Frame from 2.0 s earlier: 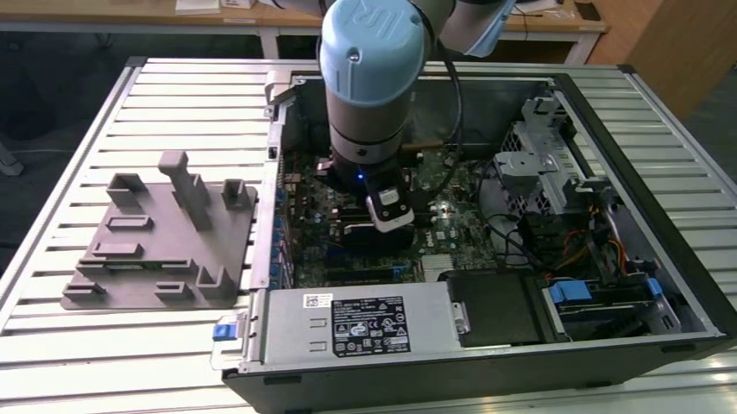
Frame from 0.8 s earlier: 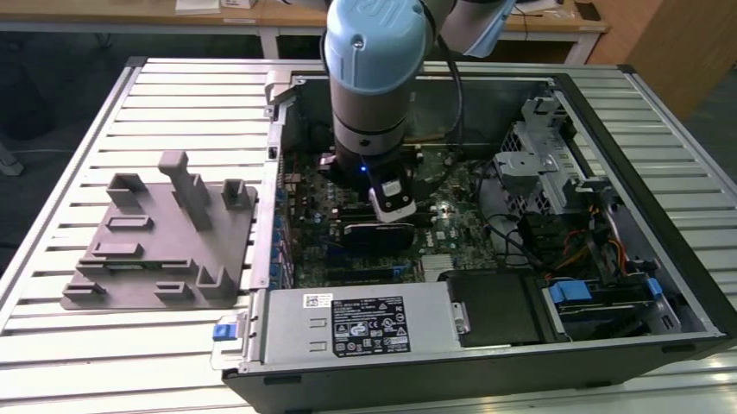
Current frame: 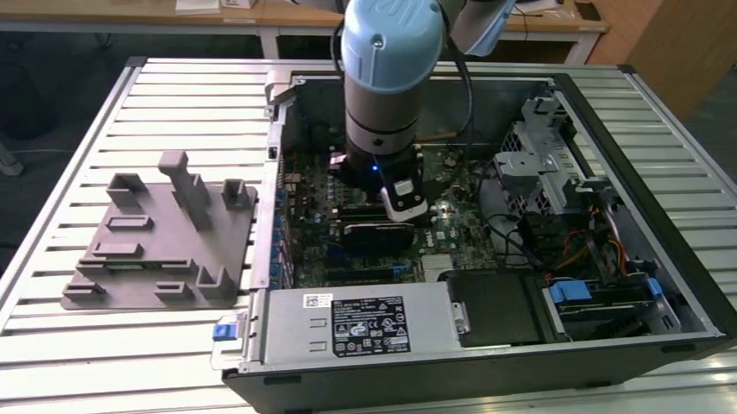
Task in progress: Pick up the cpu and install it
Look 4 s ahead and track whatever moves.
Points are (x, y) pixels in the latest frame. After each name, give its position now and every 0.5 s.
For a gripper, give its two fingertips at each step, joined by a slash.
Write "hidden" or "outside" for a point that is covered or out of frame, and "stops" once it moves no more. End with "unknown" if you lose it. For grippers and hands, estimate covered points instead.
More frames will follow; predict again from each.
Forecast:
gripper: (372, 200)/(372, 200) (373, 196)/(373, 195) (375, 196)/(374, 196) (376, 200)/(376, 200) (379, 194)/(378, 194) (385, 192)/(384, 192) (388, 189)/(388, 189) stops

